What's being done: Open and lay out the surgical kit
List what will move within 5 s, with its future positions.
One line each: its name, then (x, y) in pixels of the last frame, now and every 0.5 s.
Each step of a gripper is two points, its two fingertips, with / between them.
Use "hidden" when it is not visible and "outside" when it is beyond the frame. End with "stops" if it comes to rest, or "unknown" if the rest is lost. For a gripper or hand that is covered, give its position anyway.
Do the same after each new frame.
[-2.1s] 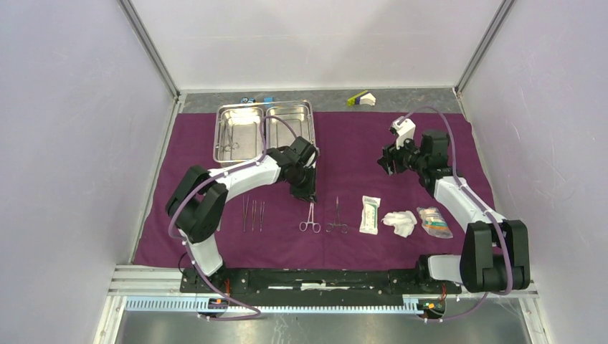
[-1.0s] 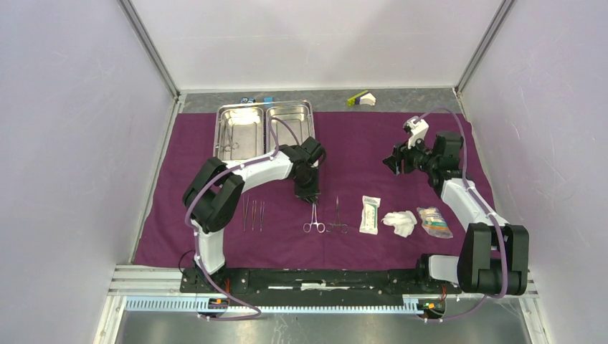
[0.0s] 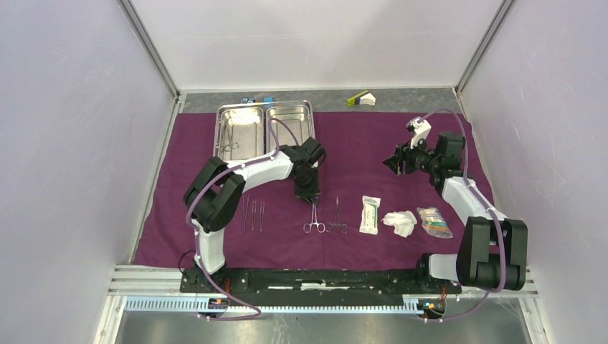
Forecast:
robot's left gripper: (316, 204)/(317, 204) (316, 205)/(317, 205) (315, 205)/(318, 205) (314, 205)/(319, 205) (310, 197)/(325, 195) (286, 154)/(310, 156) (239, 134)/(265, 136) (226, 126)/(249, 129) (226, 134)/(247, 137) (230, 141)/(250, 143) (233, 140)/(252, 141)
robot's right gripper: (384, 161)/(395, 154) (384, 162)/(395, 155) (385, 162)/(395, 156) (385, 162)/(396, 156) (386, 160)/(398, 154) (385, 155)/(399, 145) (374, 154)/(392, 136) (375, 156)/(394, 137) stops

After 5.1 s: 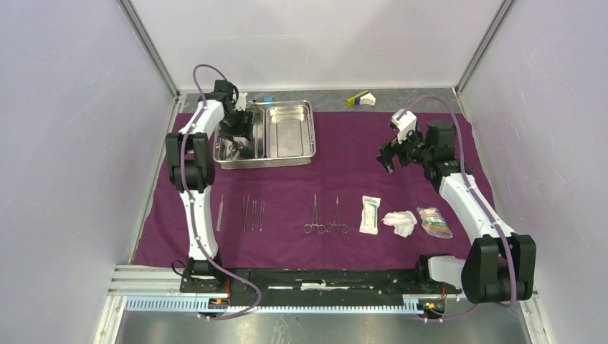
steel surgical scissors: (232, 142) (243, 146) (243, 146) (243, 145) (242, 145) (241, 144) (240, 142) (238, 142) (239, 142) (240, 142) (245, 144)
robot's left gripper: (235, 141)/(253, 142) (244, 145)/(262, 148) (234, 140)/(254, 142) (230, 138)/(250, 138) (234, 136)/(250, 136) (237, 135)/(246, 135) (238, 131)/(241, 130) (238, 128)/(239, 128) (238, 126)/(239, 126) (241, 124)/(241, 124) (240, 113)/(240, 113)

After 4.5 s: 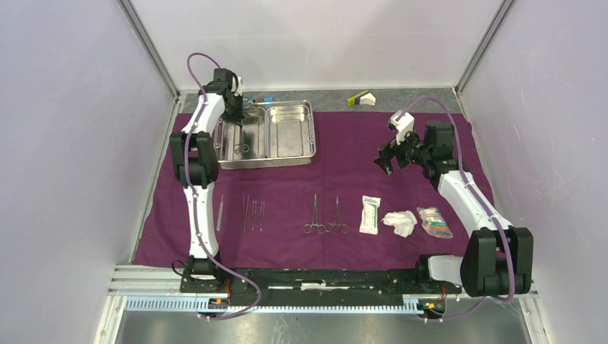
steel surgical scissors: (240, 142) (245, 144) (245, 144) (244, 144) (240, 143) (241, 137) (245, 128) (248, 129) (248, 134) (246, 127) (256, 131)
robot's left gripper: (241, 124)/(241, 124) (240, 114)/(240, 114) (239, 125)/(246, 126) (241, 125)/(246, 125) (243, 125)/(243, 125) (243, 121)/(243, 121) (242, 107)/(242, 107) (243, 106)/(243, 106) (243, 112)/(243, 112) (239, 103)/(239, 103) (247, 105)/(247, 105)
robot's right gripper: (375, 159)/(393, 142) (374, 160)/(391, 143) (374, 160)/(391, 143) (374, 161)/(391, 144) (374, 161)/(391, 144) (374, 161)/(391, 144) (373, 162)/(390, 145) (373, 162)/(390, 145) (373, 163)/(389, 146) (371, 164)/(388, 148) (351, 160)/(364, 142)

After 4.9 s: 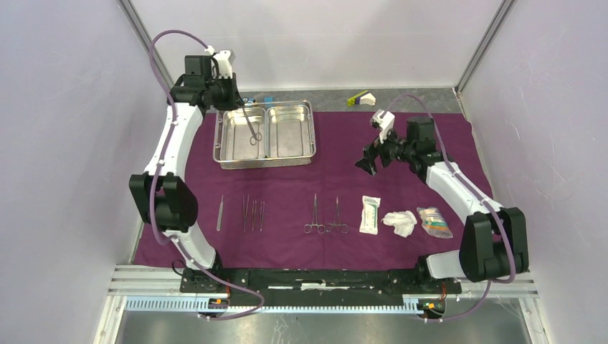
steel surgical scissors: (252, 128) (287, 152) (308, 165) (311, 168) (312, 168) (312, 167) (313, 156) (318, 144) (322, 145) stops
robot's left gripper: (244, 103)/(244, 103) (282, 126)/(282, 126) (303, 136)/(303, 136) (306, 139)/(306, 139) (307, 139)/(307, 139) (306, 139)/(306, 139) (301, 137)/(307, 140) (285, 124)/(303, 127) (297, 129)/(317, 129) (307, 131)/(324, 130) (316, 133)/(326, 133)
robot's right gripper: (355, 163)/(369, 145) (324, 156)/(333, 138) (314, 162)/(319, 148) (309, 172)/(310, 161) (308, 172)/(308, 167) (308, 172)/(308, 171) (309, 170)/(309, 170) (314, 144)/(314, 144) (321, 145)/(321, 145) stops

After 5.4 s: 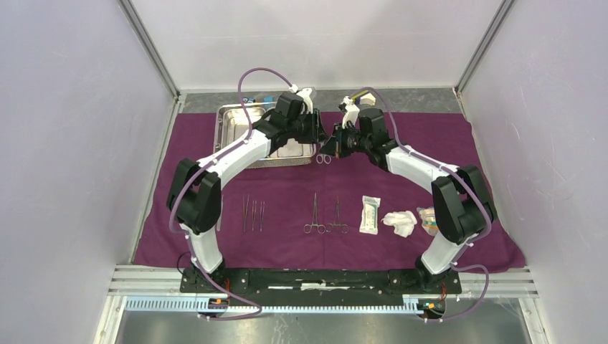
steel surgical scissors: (322, 150) (322, 150) (318, 150) (303, 174) (289, 212) (290, 218) stops
robot's left gripper: (321, 137)/(328, 138) (324, 137)/(326, 137) (321, 137)/(324, 138) (305, 155)/(307, 156) (293, 199)/(295, 200) (292, 206)/(294, 206) stops
robot's right gripper: (321, 150)/(321, 150) (321, 150)/(321, 150) (319, 150)/(325, 149) (349, 155)/(358, 150) (377, 163)/(388, 157) (387, 162)/(399, 156) stops

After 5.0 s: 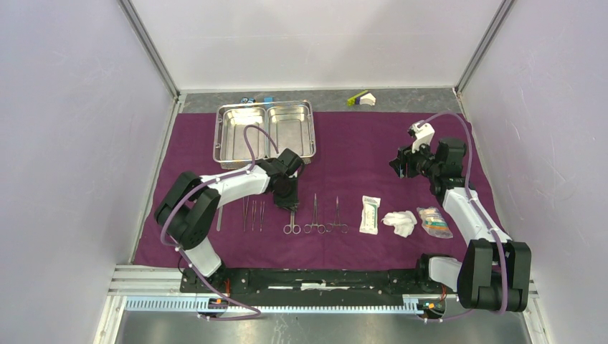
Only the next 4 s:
robot's left gripper: (294, 209)/(296, 209) (293, 209)/(297, 209) (294, 208)/(297, 208) (293, 208)/(299, 207) (280, 191)/(299, 187) (248, 149)/(273, 144) (209, 139)/(238, 136) (212, 142)/(241, 145) (204, 145)/(234, 147)
robot's right gripper: (390, 162)/(402, 156) (390, 162)/(402, 156) (390, 162)/(402, 156) (390, 162)/(402, 156) (391, 163)/(404, 156) (391, 160)/(414, 147) (399, 161)/(423, 149) (401, 155)/(428, 142) (399, 157)/(425, 143)

